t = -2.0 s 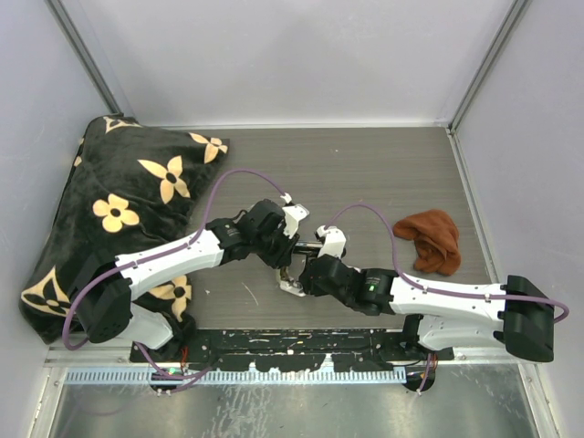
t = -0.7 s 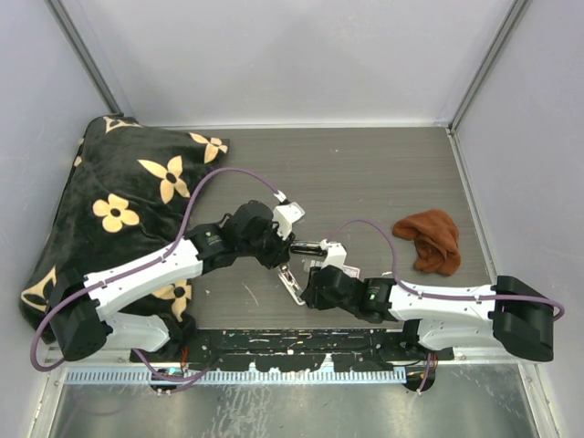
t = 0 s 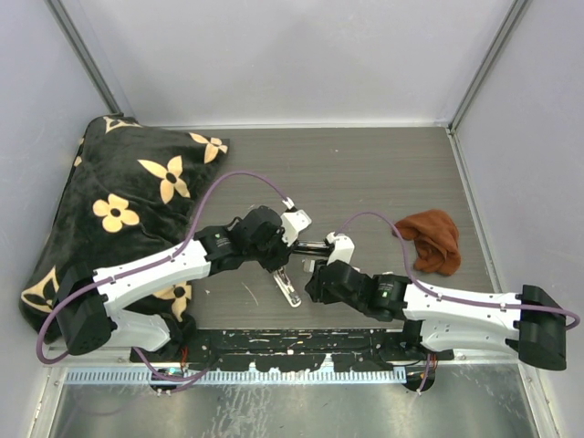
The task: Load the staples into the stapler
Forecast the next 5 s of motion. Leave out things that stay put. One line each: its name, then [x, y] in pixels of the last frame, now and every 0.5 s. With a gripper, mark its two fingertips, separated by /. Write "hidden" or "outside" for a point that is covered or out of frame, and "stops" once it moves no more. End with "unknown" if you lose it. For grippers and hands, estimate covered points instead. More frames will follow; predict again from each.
robot's left gripper: [282, 253]/[287, 260] [278, 252]/[284, 257] [272, 262]/[280, 266] [272, 261]/[280, 264] [280, 270]/[287, 275] [283, 273]/[289, 279] [279, 270]/[286, 276] [281, 266]/[287, 271] [273, 261]/[280, 265] [264, 255]/[271, 258] [271, 250]/[278, 254]
robot's right gripper: [307, 287]/[316, 286] [297, 286]/[307, 286] [301, 281]/[312, 283] [302, 279]/[312, 281] [303, 278]/[315, 279] [297, 288]/[312, 285] [300, 295]/[308, 293] [306, 306]/[314, 305] [304, 303]/[311, 303] [300, 300]/[307, 300] [300, 298]/[308, 298]

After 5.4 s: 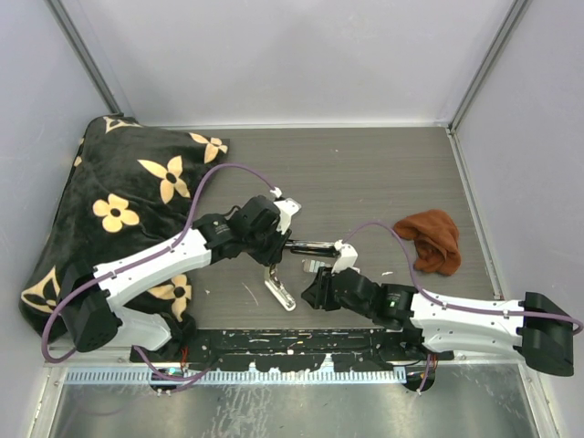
small beige stapler: [277, 287] [277, 287] [277, 287] [277, 287] [277, 287] [277, 287] [271, 285] [269, 284] [267, 276] [266, 273] [266, 271]
robot's right gripper: [302, 295]/[312, 293] [289, 285]/[299, 282] [284, 289]/[293, 285] [285, 289]/[291, 286] [286, 288]/[288, 287] [294, 282]/[294, 282] [302, 283]/[305, 282] [303, 296]/[310, 294] [297, 294]/[304, 291] stops

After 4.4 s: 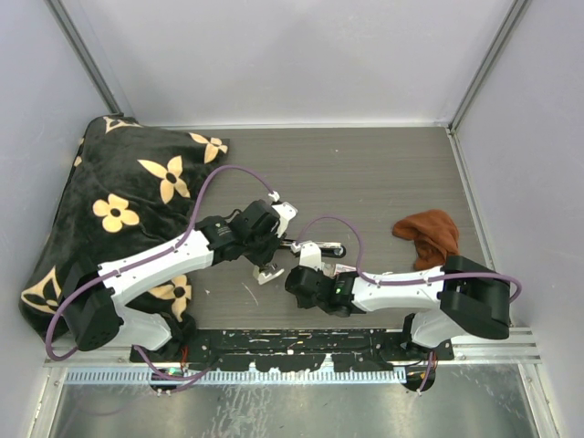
robot's right gripper: [297, 295]/[303, 293] [299, 296]/[302, 295] [308, 291]/[309, 291] [336, 259]/[337, 259] [341, 263]/[342, 263] [342, 266]/[343, 266] [343, 266]/[343, 266] [343, 268]/[348, 267] [322, 263]/[329, 261] [309, 262]/[320, 258] [284, 276]/[298, 276]

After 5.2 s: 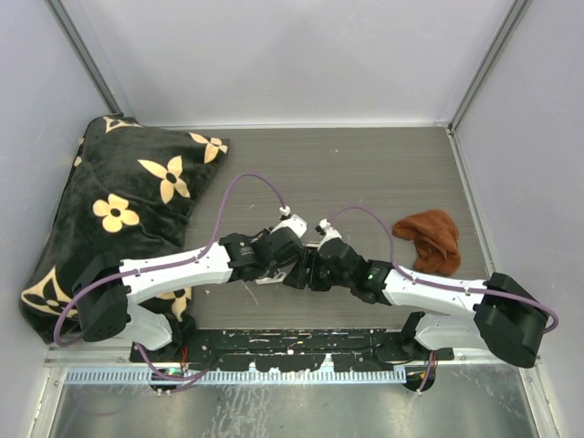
small beige stapler: [271, 275] [274, 278] [276, 281] [272, 281] [267, 280] [268, 280] [270, 280] [272, 282] stops
robot's left gripper: [264, 255]/[271, 260] [267, 255]/[274, 260] [264, 255]/[271, 259] [252, 257]/[259, 260] [256, 261]/[263, 265] [264, 261]/[270, 266] [267, 262]/[273, 267] [266, 262]/[272, 266] [262, 260]/[269, 264] [256, 257]/[263, 259] [233, 253]/[258, 256]
robot's right gripper: [285, 281]/[300, 282] [284, 278]/[298, 279] [293, 288]/[306, 290] [292, 288]/[304, 289] [292, 288]/[307, 286] [282, 280]/[298, 273] [275, 285]/[290, 272] [275, 280]/[283, 273] [289, 296]/[297, 289] [285, 301]/[294, 295] [284, 302]/[292, 295]

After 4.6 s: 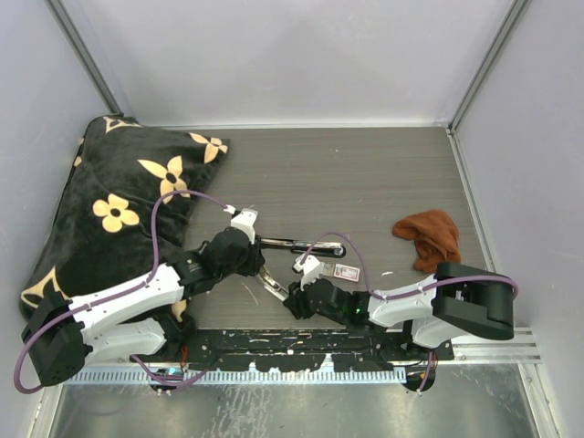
robot's left gripper: [252, 256]/[261, 258] [228, 253]/[258, 257] [243, 249]/[272, 259] [242, 255]/[270, 265] [245, 259]/[273, 270] [246, 257]/[275, 269] [238, 223]/[269, 231] [205, 211]/[239, 219] [202, 216]/[236, 225] stops
robot's right gripper: [285, 302]/[293, 295] [284, 302]/[292, 295] [285, 303]/[293, 296] [286, 304]/[294, 297] [286, 304]/[294, 298] [283, 307]/[298, 295] [291, 283]/[314, 273] [316, 267]/[331, 267] [309, 263]/[320, 263] stops

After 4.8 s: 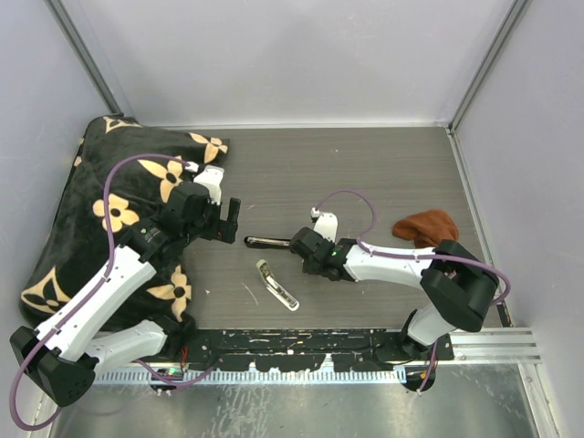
robot's left gripper: [202, 216]/[236, 225] [202, 216]/[236, 225] [202, 216]/[236, 225] [202, 216]/[236, 225] [203, 217]/[236, 226] [202, 217]/[236, 226] [203, 217]/[236, 226] [203, 217]/[237, 226] [209, 221]/[242, 228] [235, 259]/[263, 253] [247, 256]/[273, 247]
robot's right gripper: [308, 264]/[316, 264] [307, 264]/[314, 264] [309, 264]/[316, 265] [309, 264]/[316, 265] [309, 264]/[314, 264] [309, 264]/[315, 264] [312, 266]/[317, 266] [317, 269]/[322, 269] [315, 262]/[320, 262] [323, 264]/[328, 263] [324, 260]/[329, 260]

